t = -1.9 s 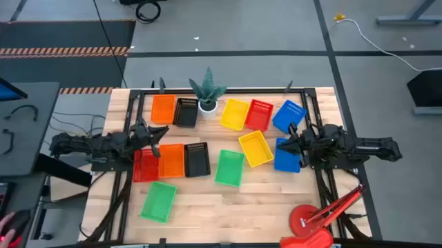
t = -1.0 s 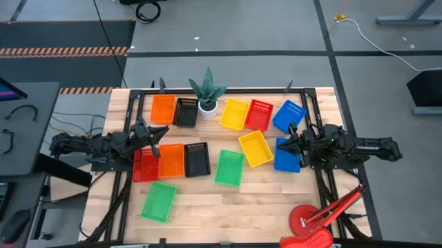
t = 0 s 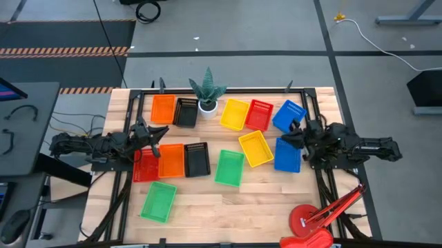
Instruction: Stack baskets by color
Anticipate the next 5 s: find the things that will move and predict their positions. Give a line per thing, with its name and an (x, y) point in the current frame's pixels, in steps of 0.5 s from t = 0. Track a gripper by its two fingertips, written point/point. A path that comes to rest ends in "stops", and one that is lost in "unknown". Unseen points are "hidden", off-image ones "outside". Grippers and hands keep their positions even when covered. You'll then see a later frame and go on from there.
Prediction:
robot's right gripper: (281, 137)/(280, 136) (272, 136)/(272, 136) (269, 125)/(269, 124) (282, 130)/(287, 125) (276, 128)/(281, 122) (278, 126)/(279, 126) (277, 126)/(277, 126) (284, 129)/(284, 128) (288, 126)/(288, 125) (288, 126)/(288, 126) (292, 125)/(292, 122)

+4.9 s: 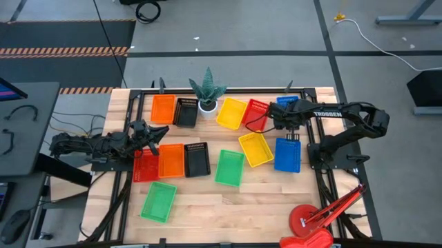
red basket: (256, 115) (256, 115) (256, 115) (256, 115) (252, 119) (249, 122) (250, 142) (256, 186) (264, 203) (269, 203) (269, 203)
yellow basket: (256, 149) (256, 149) (256, 149) (256, 149) (255, 153) (254, 157) stops
green basket: (229, 168) (229, 168) (229, 168) (229, 168) (227, 171) (224, 173) stops
robot's right gripper: (292, 124)/(292, 122) (284, 124)/(285, 119) (261, 129)/(263, 125) (241, 129)/(244, 125) (244, 125)/(248, 119) (242, 128)/(242, 128) (227, 155)/(227, 155) (257, 224)/(257, 224) (266, 222)/(264, 219) (240, 185)/(239, 178) (252, 125)/(256, 121)

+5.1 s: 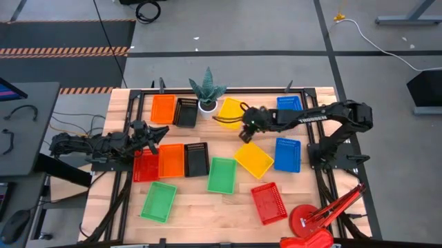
yellow basket: (231, 114) (231, 114) (233, 116) (235, 112) (238, 108) (239, 105) stops
robot's right gripper: (242, 127)/(245, 123) (227, 130)/(230, 122) (233, 131)/(233, 130) (245, 128)/(245, 128) (241, 120)/(241, 120) (239, 120)/(239, 120) (238, 120)/(238, 117) (246, 113)/(248, 109) (273, 119)/(277, 116) (280, 129)/(286, 123) (283, 129)/(286, 126)

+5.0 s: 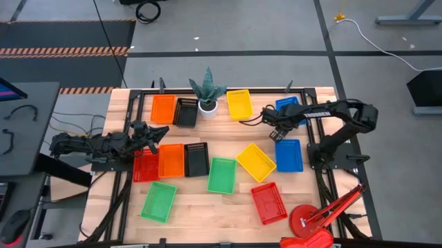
blue basket: (290, 112) (273, 106) (262, 103) (258, 104) (258, 102) (259, 102) (259, 101) (260, 101) (265, 102) (273, 102) (273, 102)
robot's right gripper: (283, 129)/(286, 126) (260, 122)/(261, 121) (251, 117)/(252, 116) (249, 116)/(253, 111) (261, 119)/(262, 117) (251, 118)/(251, 117) (237, 122)/(238, 120) (233, 121)/(233, 115) (233, 117)/(233, 116) (233, 116)/(233, 112) (247, 115)/(250, 111)

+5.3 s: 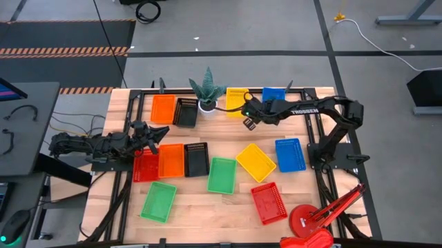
blue basket: (273, 102) (271, 103) (265, 106) (259, 109) (256, 110) stops
robot's right gripper: (255, 114)/(260, 109) (259, 115)/(264, 110) (249, 114)/(250, 113) (244, 118)/(245, 117) (243, 121)/(243, 120) (242, 124)/(243, 119) (242, 122)/(245, 115) (265, 113)/(265, 112) (274, 115)/(274, 115) (269, 106)/(269, 106) (270, 98)/(270, 98)

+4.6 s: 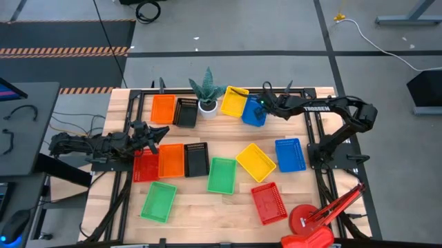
robot's left gripper: (169, 128)/(169, 129) (169, 128)/(169, 129) (169, 128)/(169, 129) (169, 128)/(169, 129) (169, 128)/(169, 129) (169, 128)/(169, 129) (169, 128)/(169, 129) (169, 128)/(169, 129) (169, 128)/(169, 129) (165, 133)/(164, 134) (169, 140)/(169, 140)
robot's right gripper: (268, 104)/(268, 104) (272, 101)/(273, 101) (266, 115)/(266, 115) (263, 106)/(263, 106) (263, 104)/(263, 104) (245, 128)/(245, 128) (249, 121)/(249, 121) (248, 119)/(248, 119) (231, 147)/(231, 147) (229, 174)/(229, 174) (230, 174)/(230, 174)

